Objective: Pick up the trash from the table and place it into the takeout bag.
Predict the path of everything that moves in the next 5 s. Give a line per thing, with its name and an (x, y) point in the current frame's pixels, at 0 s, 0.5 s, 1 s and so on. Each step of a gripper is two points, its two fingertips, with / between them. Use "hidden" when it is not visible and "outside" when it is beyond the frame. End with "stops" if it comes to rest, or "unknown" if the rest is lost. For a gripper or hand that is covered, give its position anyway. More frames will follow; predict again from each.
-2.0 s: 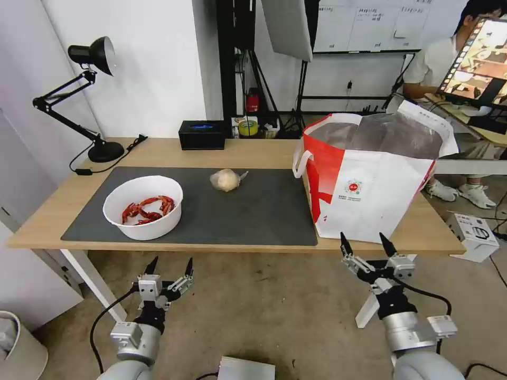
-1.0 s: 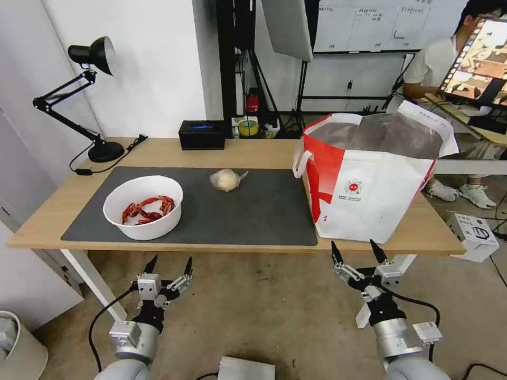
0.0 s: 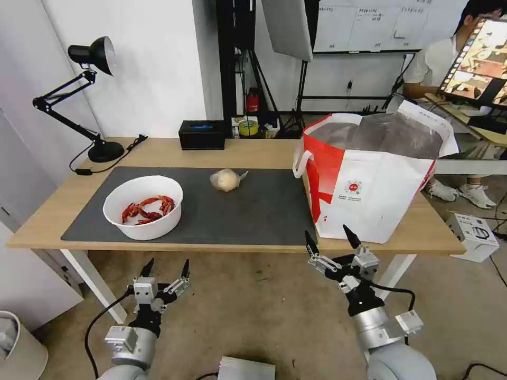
robot's left gripper: (152, 260)/(189, 260) (149, 263)/(186, 262) (144, 263)/(181, 262) (139, 266)/(176, 264) (139, 266)/(176, 265) (138, 268)/(176, 267) (138, 269)/(176, 268) stops
robot's right gripper: (344, 228)/(308, 234) (330, 200)/(295, 209) (313, 169)/(280, 179) (274, 145)/(244, 155) (260, 139)/(232, 147) (236, 142)/(209, 148) (236, 160)/(211, 165) (238, 173)/(214, 179) (236, 177)/(216, 183) (230, 182)/(224, 183) (228, 181)/(226, 182)

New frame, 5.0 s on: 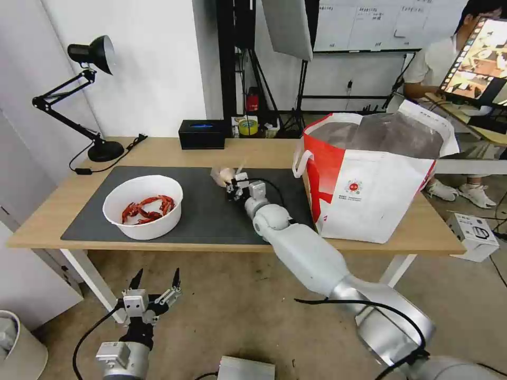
bun in clear plastic bag: (226, 177) (243, 184) (260, 192) (282, 194) (321, 170) (385, 101) (407, 76) (386, 99) hidden hidden hidden
robot's left gripper: (141, 272)/(179, 270) (141, 272)/(179, 270) (143, 272)/(181, 271) (144, 272)/(183, 272) (146, 271)/(183, 270) (149, 270)/(186, 270) (154, 264)/(190, 265) (154, 263)/(190, 264) (154, 263)/(190, 264) (152, 261)/(188, 263) (154, 257)/(190, 259)
robot's right gripper: (228, 181)/(226, 182) (249, 180)/(248, 181) (263, 194)/(261, 195) (287, 201)/(286, 201) (309, 190)/(307, 191) (380, 115)/(377, 115) (406, 87)/(404, 87) (387, 107)/(385, 107) (381, 129)/(379, 129) (386, 136)/(372, 134) (405, 134)/(372, 131)

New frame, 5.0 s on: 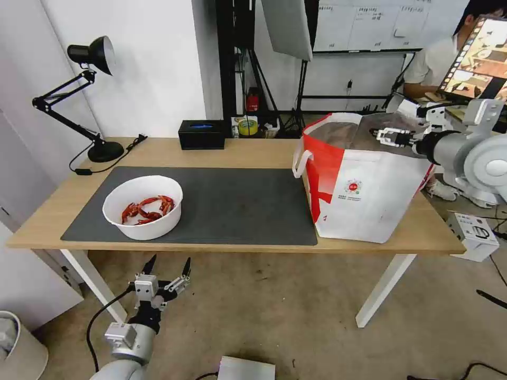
robot's left gripper: (154, 257)/(190, 259) (155, 258)/(190, 260) (153, 260)/(188, 262) (151, 262)/(187, 263) (153, 261)/(189, 263) (155, 259)/(191, 262) (157, 257)/(192, 260) (156, 255)/(191, 259) (159, 254)/(194, 258) (158, 253)/(193, 257) (141, 230)/(177, 234)
robot's right gripper: (405, 134)/(372, 131) (403, 101)/(366, 101) (394, 98)/(356, 99) (375, 125)/(337, 129) (404, 164)/(364, 165) (404, 198)/(364, 198) (392, 223)/(352, 224) (385, 240)/(345, 241) (387, 243)/(346, 245) stops

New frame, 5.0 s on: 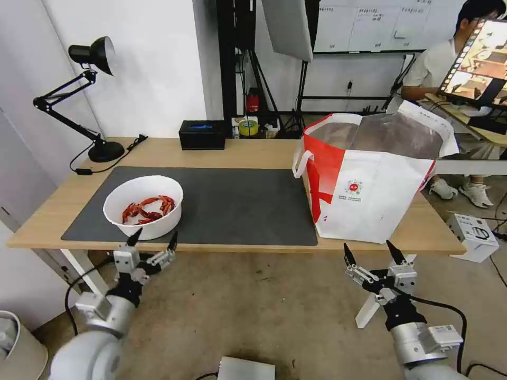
robot's left gripper: (141, 230)/(177, 234) (122, 195)/(159, 201) (102, 164)/(139, 173) (94, 165)/(129, 173) (99, 179)/(130, 183) (96, 190)/(127, 194) (102, 196)/(132, 199) (110, 195)/(128, 198) (120, 197)/(120, 197) (123, 196)/(123, 196) (125, 190)/(125, 190)

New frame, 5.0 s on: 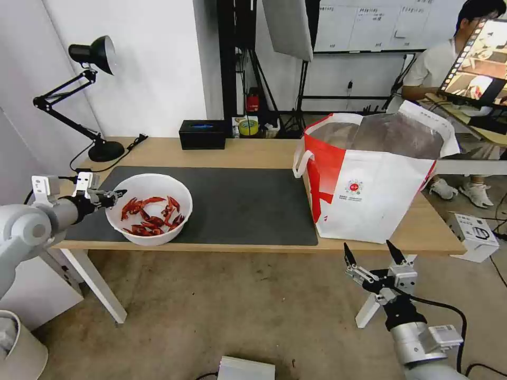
white bowl of crayfish shells: (149, 209) (158, 205) (199, 200) (238, 194) (269, 184) (299, 171) (344, 153) (378, 132) (402, 117) (422, 104) (419, 99)
robot's left gripper: (125, 190)/(125, 190) (133, 185)/(133, 185) (163, 176)/(163, 176) (207, 170)/(207, 170) (240, 155)/(240, 155) (267, 139)/(267, 139) (307, 119)/(307, 119) (338, 101)/(338, 101) (358, 87)/(358, 87) (376, 78)/(376, 78) (370, 75)/(370, 75)

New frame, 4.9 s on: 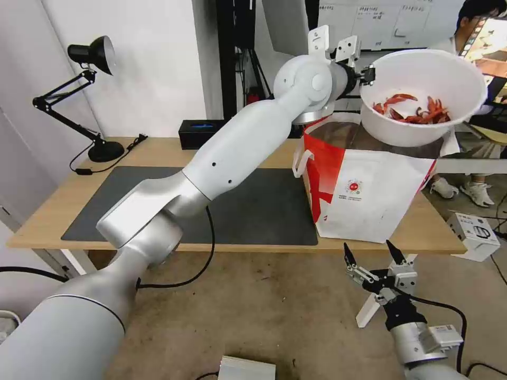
white bowl of crayfish shells: (423, 97) (404, 107) (385, 116) (373, 122) (372, 121) (347, 131) (341, 155) stops
robot's left gripper: (375, 74)/(376, 74) (348, 85)/(348, 85) (334, 96)/(334, 96) (334, 104)/(335, 104) (337, 101)/(337, 101) (333, 99)/(347, 99) (329, 98)/(365, 97) (317, 90)/(356, 87) (279, 86)/(315, 87) (253, 95)/(287, 100) (246, 83)/(281, 91)

